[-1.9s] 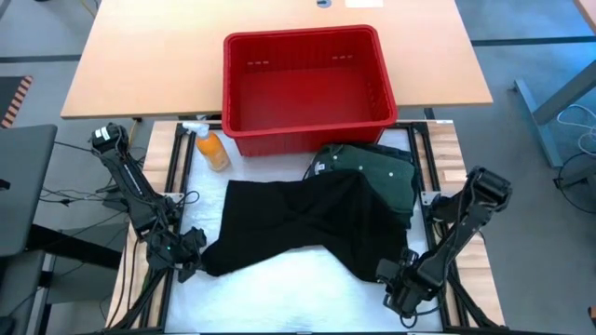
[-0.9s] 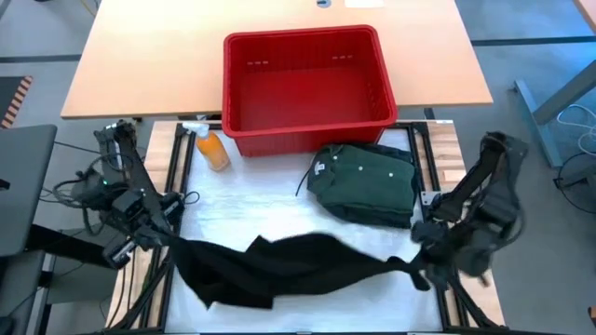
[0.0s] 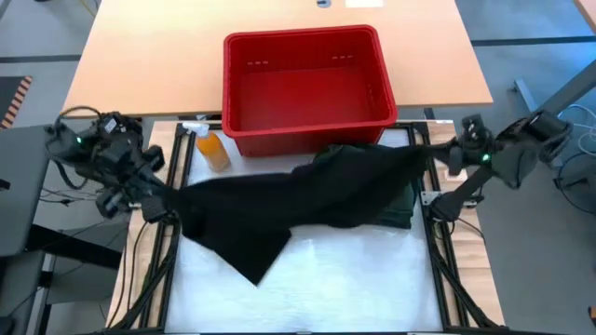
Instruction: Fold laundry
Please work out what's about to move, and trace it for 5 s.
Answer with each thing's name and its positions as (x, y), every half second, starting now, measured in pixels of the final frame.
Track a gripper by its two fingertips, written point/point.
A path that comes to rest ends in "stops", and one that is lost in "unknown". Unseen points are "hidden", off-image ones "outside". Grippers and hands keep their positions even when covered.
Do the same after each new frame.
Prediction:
black t-shirt: (290, 200) (287, 192) (285, 185) (284, 185) (289, 189) (289, 189) (288, 189) (290, 184) (291, 175) (287, 168) (274, 146)
robot's left gripper: (171, 193)/(171, 193) (163, 150)/(163, 150) (167, 140)/(167, 140) (168, 146)/(168, 146) (172, 156)/(172, 156) (172, 157)/(172, 157) (172, 156)/(172, 156) (163, 152)/(163, 152) (145, 155)/(145, 155) (140, 145)/(140, 145) (134, 93)/(134, 93)
robot's right gripper: (420, 148)/(420, 148) (429, 147)/(429, 147) (420, 150)/(423, 151) (414, 130)/(417, 129) (408, 164)/(421, 164) (400, 171)/(413, 171) (398, 166)/(399, 166) (402, 143)/(402, 143) (480, 124)/(480, 124) (490, 124)/(490, 124) (435, 84)/(435, 84)

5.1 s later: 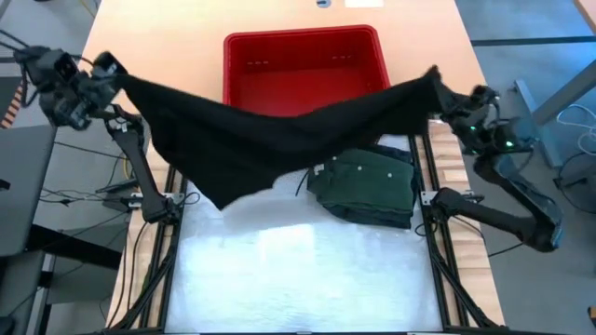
black t-shirt: (268, 138) (284, 199) (291, 264) (300, 271) (302, 272) (302, 272) (302, 272) (302, 272) (292, 260) (282, 248) (272, 236)
robot's left gripper: (130, 80)/(130, 80) (167, 213)/(167, 213) (196, 296)/(196, 296) (181, 303)/(181, 303) (179, 296)/(179, 296) (176, 294)/(175, 298) (163, 292)/(162, 299) (230, 247)/(230, 254) (238, 238)/(239, 241) (226, 209)/(226, 209) (211, 203)/(211, 203)
robot's right gripper: (429, 80)/(428, 80) (387, 199)/(387, 199) (401, 288)/(401, 288) (417, 319)/(419, 318) (435, 333)/(441, 327) (389, 310)/(392, 306) (345, 269)/(347, 264) (328, 266)/(330, 259) (330, 278)/(334, 273) (328, 265)/(330, 261) (357, 257)/(359, 256)

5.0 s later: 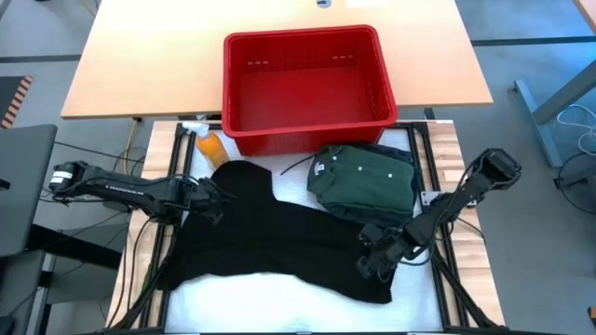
black t-shirt: (272, 236) (272, 236) (272, 237) (271, 243) (273, 248) (276, 240) (277, 240) (277, 242) (277, 243) (281, 241) (285, 240)
robot's right gripper: (357, 257)/(359, 256) (374, 263)/(381, 256) (382, 267)/(389, 261) (380, 287)/(380, 287) (392, 290)/(392, 289) (396, 269)/(398, 266) (397, 263)/(410, 257) (386, 261)/(398, 259) (394, 265)/(395, 264) (403, 244)/(410, 241) (378, 254)/(387, 250)

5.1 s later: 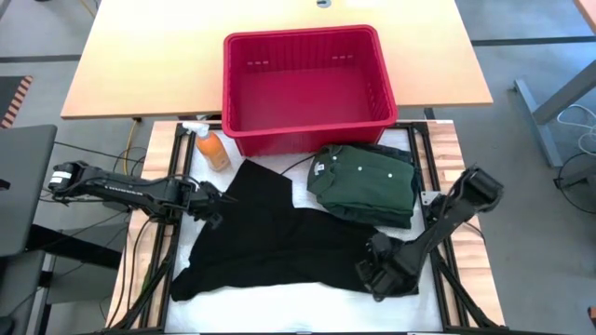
black t-shirt: (286, 240) (283, 245) (280, 250) (280, 250) (288, 245) (290, 244) (290, 244) (290, 244) (291, 245) (298, 254) (305, 262)
robot's right gripper: (373, 259)/(381, 256) (358, 278)/(365, 274) (373, 261)/(381, 257) (374, 262)/(375, 262) (394, 244)/(397, 243) (388, 256)/(399, 249) (410, 264)/(421, 261) (405, 263)/(413, 261) (412, 259)/(412, 259) (407, 329)/(407, 329) outside

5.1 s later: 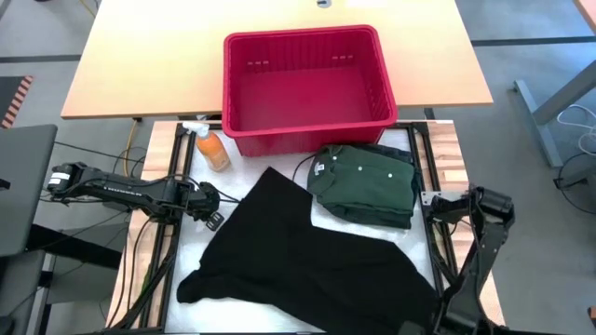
black t-shirt: (306, 263) (306, 265) (307, 265) (307, 260) (300, 254) (293, 252) (293, 252) (300, 247) stops
robot's left gripper: (212, 216)/(212, 216) (217, 217)/(217, 217) (249, 228)/(249, 228) (249, 219)/(249, 219) (237, 207)/(237, 207) (229, 205)/(229, 205) (229, 205)/(229, 205) (231, 205)/(231, 205) (231, 205)/(231, 205) (234, 208)/(234, 208) (235, 213)/(235, 213)
robot's right gripper: outside outside (387, 286)/(392, 281) (386, 238)/(391, 233) (376, 281)/(381, 276) (399, 251)/(404, 247) (378, 270)/(383, 265) (407, 247)/(413, 243) (393, 255)/(399, 251) (408, 274)/(414, 270) (412, 275)/(418, 270)

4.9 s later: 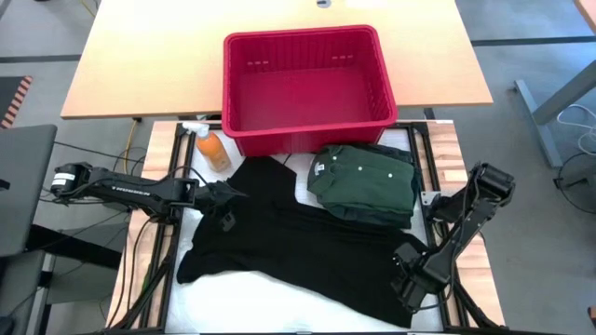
robot's left gripper: (235, 211)/(235, 211) (235, 215)/(235, 215) (235, 215)/(235, 215) (235, 215)/(235, 215) (235, 215)/(235, 215) (240, 215)/(240, 215) (253, 202)/(254, 205) (272, 195)/(272, 208) (277, 198)/(273, 209) (267, 198)/(263, 208) (265, 207)/(265, 207)
robot's right gripper: (412, 274)/(419, 270) (408, 283)/(414, 278) (413, 277)/(415, 275) (409, 280)/(420, 271) (413, 279)/(416, 275) (416, 284)/(416, 284) (417, 283)/(417, 282) (416, 284)/(416, 283) (414, 284)/(414, 284) (413, 283)/(413, 283) (411, 290)/(411, 289)

